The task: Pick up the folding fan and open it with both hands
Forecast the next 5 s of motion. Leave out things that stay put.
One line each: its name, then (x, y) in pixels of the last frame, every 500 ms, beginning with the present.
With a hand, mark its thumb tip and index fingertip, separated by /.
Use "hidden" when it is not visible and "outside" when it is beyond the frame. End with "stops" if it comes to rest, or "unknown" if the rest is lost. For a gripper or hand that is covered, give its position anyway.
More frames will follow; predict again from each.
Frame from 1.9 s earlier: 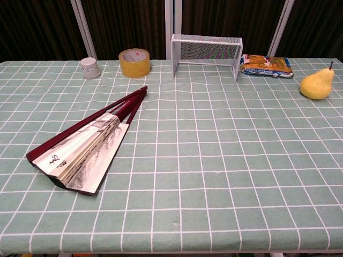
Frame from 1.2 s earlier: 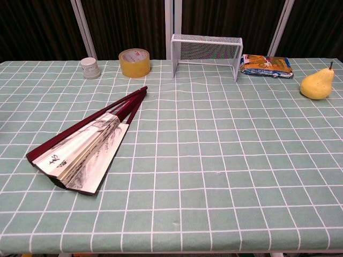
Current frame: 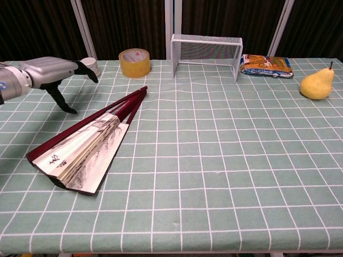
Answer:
paper folding fan with dark red ribs: (89, 145) (92, 147) (98, 157) (98, 157) (98, 157) (98, 157) (98, 157) (100, 156) (102, 152) (98, 150) (89, 143)
left robot hand: (76, 112)/(97, 82) (103, 114)/(125, 85) (123, 116)/(146, 84) (141, 107)/(156, 99) (133, 111)/(146, 100) (134, 114)/(145, 102) (135, 120)/(145, 106) (137, 123)/(146, 109) (136, 117)/(143, 106) (134, 114)/(141, 104) (132, 110)/(136, 101)

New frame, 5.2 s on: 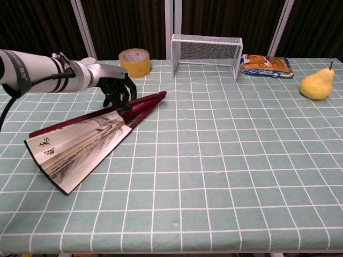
paper folding fan with dark red ribs: (85, 140) (72, 109) (98, 44) (119, 36) (134, 37) (139, 27) (148, 31) (167, 39) (170, 36) (164, 35) (169, 52)
left robot hand: (131, 108)/(135, 100) (114, 66)/(116, 55) outside outside outside outside outside (123, 1)/(113, 1) (110, 23)/(102, 11) (103, 40)/(106, 23) (111, 70)/(117, 51)
right robot hand: outside outside outside (239, 52)/(222, 12) (192, 46)/(180, 11) (177, 43)/(173, 10) (183, 37)/(186, 11) (207, 22)/(211, 6) (235, 3)/(242, 0) (261, 1)/(273, 0) (280, 12)/(292, 3)

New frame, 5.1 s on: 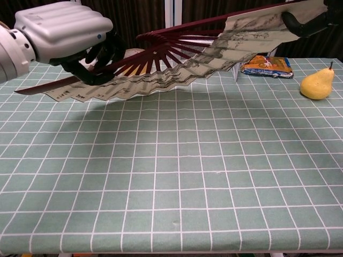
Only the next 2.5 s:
paper folding fan with dark red ribs: (170, 57) (185, 70) (199, 90) (202, 114) (198, 125) (198, 125)
left robot hand: (114, 76)/(120, 58) (117, 105)/(129, 85) (111, 124)/(154, 72) (97, 113)/(137, 58) (40, 84)/(56, 36) outside
right robot hand: (283, 14)/(295, 3) (294, 41)/(284, 26) (301, 73)/(279, 38) (309, 123)/(290, 71) (332, 118)/(330, 53) outside

